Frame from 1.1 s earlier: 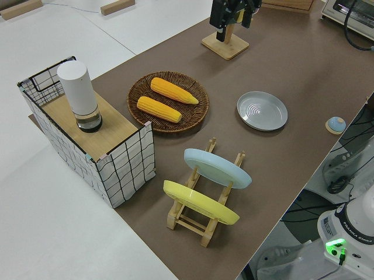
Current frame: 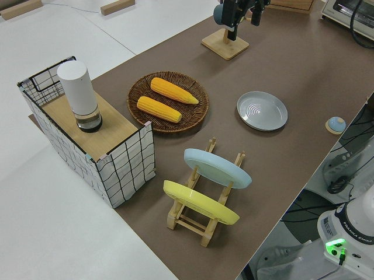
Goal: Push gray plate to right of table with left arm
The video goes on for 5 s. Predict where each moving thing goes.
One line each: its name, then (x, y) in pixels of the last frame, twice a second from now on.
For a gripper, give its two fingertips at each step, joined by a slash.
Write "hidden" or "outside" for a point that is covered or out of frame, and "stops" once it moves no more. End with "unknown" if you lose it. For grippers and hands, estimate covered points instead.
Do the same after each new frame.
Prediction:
gray plate: (262, 111) (262, 111) (262, 111) (262, 111) (262, 111) (262, 111) (263, 110) (263, 109) (266, 105) (269, 100) (276, 91)
black robot gripper: (232, 39)/(255, 24) (234, 63)/(256, 49) (236, 87)/(257, 73) (239, 101)/(258, 86) (243, 115)/(259, 100) (246, 125)/(259, 111) (248, 125)/(256, 116) (250, 124)/(254, 120) (254, 120)/(257, 117) (260, 115)/(263, 112) (269, 106)/(271, 103)

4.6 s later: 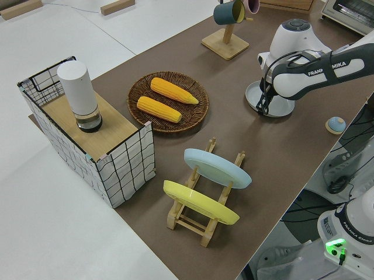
gray plate: (270, 99) (278, 89) (286, 79) (293, 72) (299, 67) (305, 65) (310, 64) stops
black robot gripper: (261, 114)/(264, 111) (271, 104)/(273, 101) (281, 94)/(283, 92) (289, 87)/(291, 85) (296, 82)/(297, 80) (303, 79)/(305, 77) (308, 80)/(311, 76) (309, 82)/(314, 74) (304, 77)/(312, 66) (293, 64)/(303, 52) (282, 52)/(295, 38)

